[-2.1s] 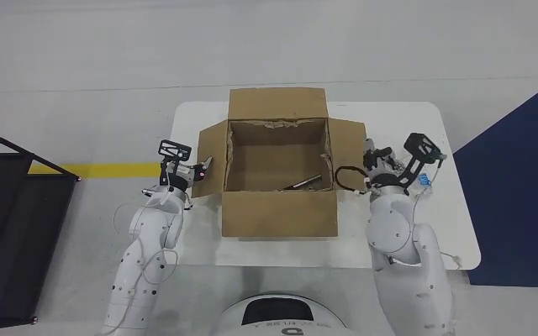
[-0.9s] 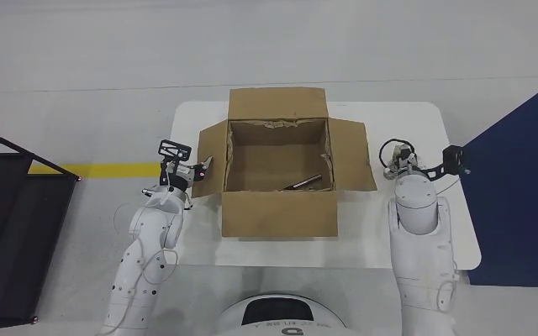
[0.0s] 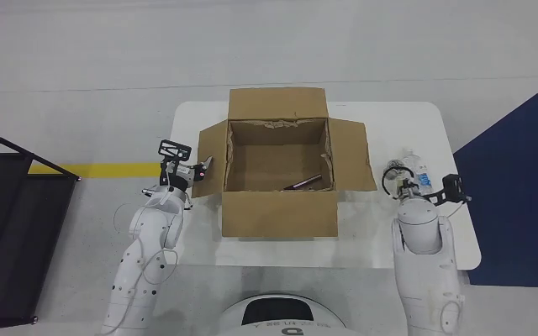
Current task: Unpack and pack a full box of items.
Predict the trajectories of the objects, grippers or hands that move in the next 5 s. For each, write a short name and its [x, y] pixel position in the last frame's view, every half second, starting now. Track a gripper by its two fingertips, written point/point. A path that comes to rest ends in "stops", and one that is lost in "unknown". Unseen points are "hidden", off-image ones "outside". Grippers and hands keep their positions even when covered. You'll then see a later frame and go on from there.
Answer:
small brass cylindrical fitting: [401, 182] [395, 186] [393, 187] [391, 190] hidden [391, 190] stops
robot's right gripper: [406, 176]/[409, 189] [405, 173]/[409, 186] [404, 171]/[409, 188] [402, 162]/[407, 182] [326, 133]/[342, 147] [278, 142]/[316, 152] [243, 157]/[289, 160] [254, 158]/[297, 170] [264, 167]/[304, 183] [248, 159]/[288, 174] [272, 159]/[307, 179]

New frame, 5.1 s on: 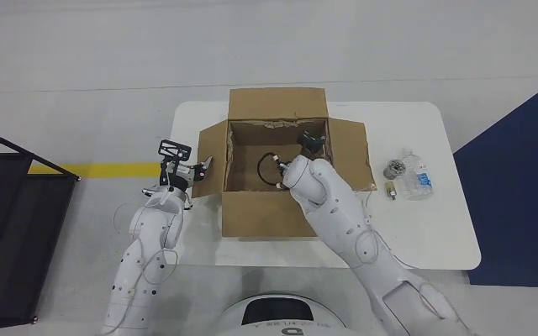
long metal rod: [293, 186] [289, 182] hidden hidden hidden [278, 171] stops
robot's right gripper: [275, 162]/[305, 179] [262, 158]/[294, 174] [272, 171]/[297, 183] [276, 174]/[285, 178] [274, 174]/[286, 179] [279, 169]/[279, 170] [284, 177]/[290, 179] [261, 172]/[278, 176] [270, 174]/[271, 174] [272, 169]/[272, 169] [267, 168]/[283, 173]

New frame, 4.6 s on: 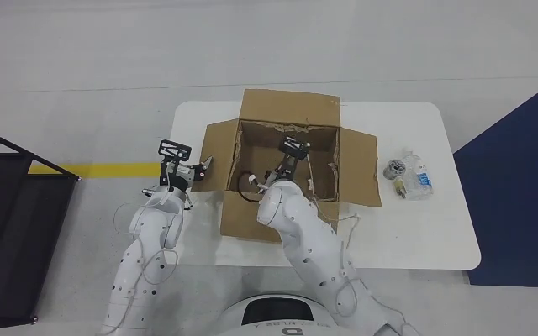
long metal rod: [277, 171] [277, 171] [277, 171] [277, 171] [277, 171] [277, 171] [277, 171] [277, 171] [277, 171] hidden [309, 159]
robot's right gripper: [277, 170]/[277, 170] [261, 167]/[283, 172] [265, 168]/[280, 172] [278, 171]/[279, 172] [268, 164]/[268, 164] [281, 168]/[281, 169] [265, 167]/[283, 172] [273, 171]/[282, 174] [273, 166]/[274, 167] [278, 164]/[280, 164] [288, 140]/[289, 140]

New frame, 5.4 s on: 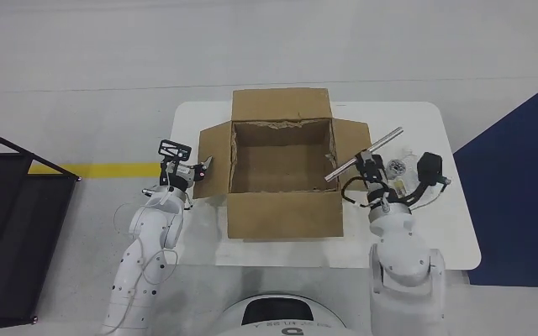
long metal rod: [364, 155] [397, 190] [399, 207] stops
robot's right gripper: [364, 149]/[364, 150] [407, 202]/[407, 203] [401, 203]/[401, 204] [403, 199]/[402, 206] [404, 194]/[403, 205] [404, 197]/[403, 209] [378, 168]/[378, 187] [299, 163]/[325, 169] [240, 145]/[290, 152] [266, 151]/[307, 158] [290, 167]/[325, 175]

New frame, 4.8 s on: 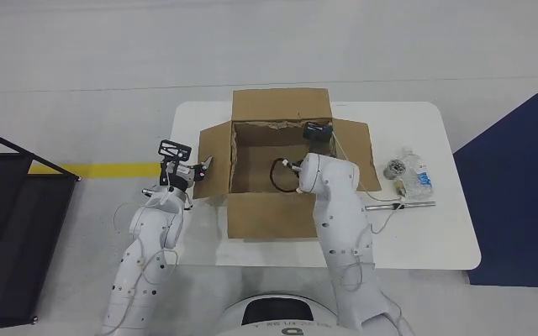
small round metal flange with holes: hidden hidden hidden hidden hidden hidden hidden hidden hidden [293, 176] [280, 187]
robot's right gripper: [286, 164]/[328, 173] [289, 172]/[318, 179] [286, 177]/[326, 186] [283, 180]/[325, 190] [263, 170]/[305, 182] [272, 176]/[313, 187] [283, 180]/[307, 184] [296, 184]/[303, 185] [280, 162]/[288, 164] [306, 144]/[307, 144] [333, 161]/[333, 161]

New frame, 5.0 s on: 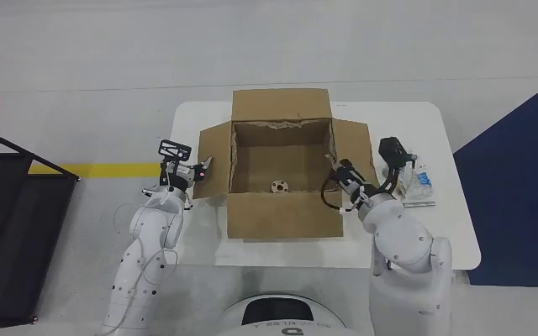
small round metal flange with holes: [280, 187] [277, 186] hidden hidden [266, 177] [271, 176] hidden hidden hidden hidden hidden
robot's right gripper: [333, 161]/[333, 161] [252, 170]/[290, 176] [254, 175]/[297, 178] [272, 182]/[291, 182] [271, 164]/[272, 164] [268, 175]/[292, 178] [254, 176]/[296, 182] [261, 180]/[286, 184] [253, 172]/[294, 180] [264, 175]/[282, 178] [267, 158]/[284, 163]

